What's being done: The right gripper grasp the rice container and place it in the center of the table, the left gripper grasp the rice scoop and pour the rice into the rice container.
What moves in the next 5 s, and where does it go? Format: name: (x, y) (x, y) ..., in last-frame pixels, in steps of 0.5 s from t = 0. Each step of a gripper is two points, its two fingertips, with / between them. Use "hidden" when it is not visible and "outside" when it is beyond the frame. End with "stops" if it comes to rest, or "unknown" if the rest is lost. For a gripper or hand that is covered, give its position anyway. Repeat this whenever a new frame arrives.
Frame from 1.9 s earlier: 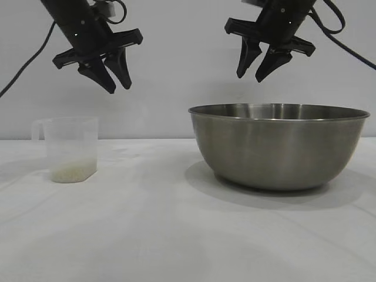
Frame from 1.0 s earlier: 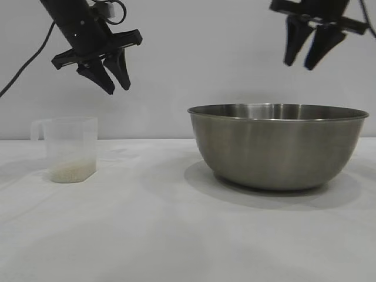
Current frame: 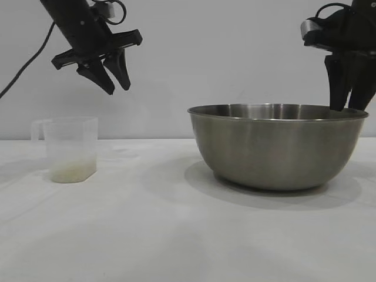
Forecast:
stainless steel bowl: (278, 146) (249, 149) (217, 153) stops
left gripper: (112, 93)/(127, 89) (112, 93)/(127, 89) (112, 93)/(127, 89) (112, 93)/(127, 89) (110, 94)/(125, 90) (110, 94)/(125, 90) (110, 94)/(125, 90) (110, 93)/(125, 89) (109, 82)/(125, 78) outside outside
right gripper: (337, 110)/(355, 114) (312, 126)/(322, 126) (278, 132)/(286, 132) (247, 76)/(275, 84) (280, 76)/(313, 82) outside outside outside outside outside outside

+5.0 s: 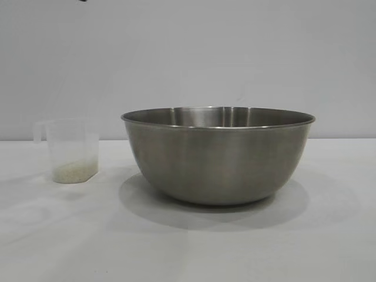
clear plastic rice scoop cup: (70, 149) (70, 149) (70, 149) (70, 149) (70, 149) (70, 149) (70, 149) (71, 150) (75, 149) (83, 128) (107, 72)
left gripper: outside (21, 48)/(23, 26) (13, 91)/(24, 68) (14, 141)/(27, 120) (18, 161)/(28, 138) (24, 163)/(20, 141) (39, 151)/(38, 133) (46, 151)/(50, 134) (50, 140)/(58, 125) (57, 116)/(65, 103) (80, 56)/(85, 48)

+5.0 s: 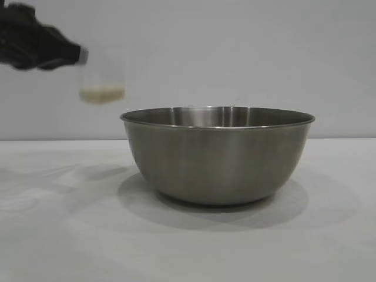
clear plastic rice scoop cup: (103, 74) (150, 47) (184, 65) (189, 69) (194, 72) (201, 67) (210, 58) (160, 56) (105, 85) (87, 131) (84, 148)
left gripper: (75, 59)/(80, 51) (139, 23)/(145, 16) (190, 34)/(195, 26) (201, 38)/(207, 31) (213, 42)/(220, 36) (220, 35)/(228, 29) (219, 27)/(225, 20) (151, 36)/(156, 23) (82, 75)/(87, 59) (61, 118)/(69, 105) (53, 134)/(58, 119)

